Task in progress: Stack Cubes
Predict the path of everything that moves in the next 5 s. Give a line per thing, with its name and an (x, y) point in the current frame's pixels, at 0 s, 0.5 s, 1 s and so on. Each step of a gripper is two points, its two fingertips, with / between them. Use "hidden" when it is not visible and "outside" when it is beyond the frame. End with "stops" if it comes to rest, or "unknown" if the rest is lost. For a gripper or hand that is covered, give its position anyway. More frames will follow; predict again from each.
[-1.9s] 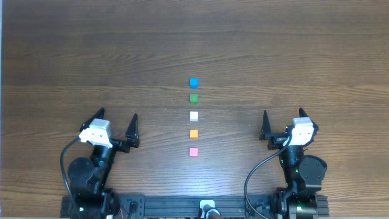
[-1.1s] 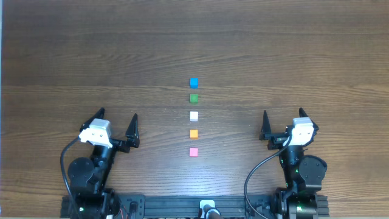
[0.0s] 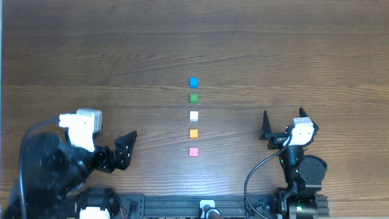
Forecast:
robot's left gripper: (104, 127)/(136, 133) (132, 131)/(161, 137) (175, 127)/(203, 134) (182, 135)/(211, 138) (179, 148)/(208, 148) (179, 154)/(208, 153) (180, 153)/(207, 154) (183, 153)/(201, 154) (187, 152)/(201, 153) (191, 152)/(197, 152) (186, 151)/(192, 151)

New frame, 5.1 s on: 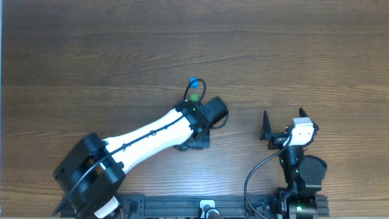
robot's left gripper: (188, 145)/(194, 145) (188, 111)/(194, 111) (189, 113)/(195, 113) (191, 112)/(197, 112) (191, 114)/(196, 114) (188, 114)/(199, 114) (187, 114)/(200, 114) (190, 114)/(199, 114) (190, 114)/(200, 114) (186, 116)/(202, 116) (188, 129)/(205, 129)

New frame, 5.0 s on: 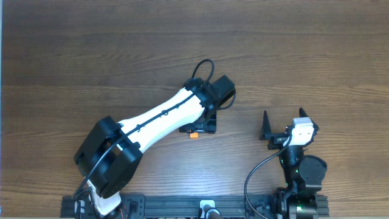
robot's left gripper: (188, 129)/(205, 129) (188, 135)/(204, 135) (190, 135)/(202, 135) (190, 136)/(198, 135) (192, 135)/(197, 135) (190, 114)/(196, 113) (189, 111)/(195, 110) (190, 111)/(195, 111) (190, 113)/(196, 112) (188, 113)/(198, 113) (181, 111)/(209, 110)

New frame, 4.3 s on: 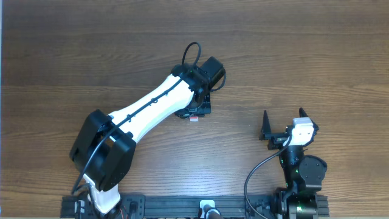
robot's left gripper: (190, 113)/(196, 113) (187, 113)/(200, 113) (171, 105)/(199, 103) (83, 79)/(117, 66) (41, 97)/(79, 83) (31, 122)/(79, 117) (88, 111)/(124, 117) (95, 105)/(129, 112) (107, 108)/(138, 117) stops
robot's right gripper: (265, 113)/(298, 110) (265, 113)/(298, 110) (265, 113)/(298, 110) (265, 113)/(298, 110) (265, 113)/(298, 110) (265, 113)/(298, 110) (265, 113)/(298, 110) (265, 113)/(298, 110) (265, 113)/(298, 110) (262, 113)/(295, 110) (258, 117)/(292, 106)

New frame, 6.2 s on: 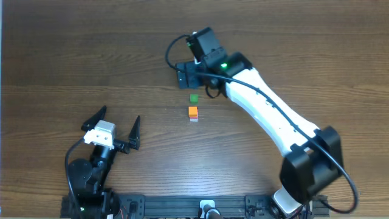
robot's right gripper: (180, 75)/(209, 70) (179, 92)/(207, 92) (180, 97)/(207, 98) (185, 99)/(202, 99) (189, 99)/(197, 99) (192, 98)/(192, 98) (194, 87)/(196, 87) (190, 97)/(194, 97) (189, 109)/(192, 109) stops

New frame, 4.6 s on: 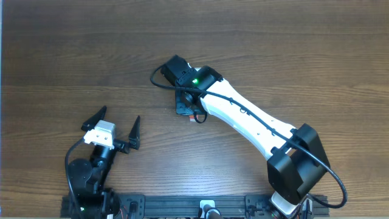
robot's right gripper: (189, 107)/(192, 107) (190, 108)/(193, 108) (189, 108)/(194, 108) (186, 108)/(197, 108) (180, 100)/(210, 100) (182, 77)/(210, 76) (181, 83)/(206, 81) (186, 84)/(203, 83) (193, 84)/(196, 84) (192, 70)/(196, 70) (190, 91)/(194, 91)

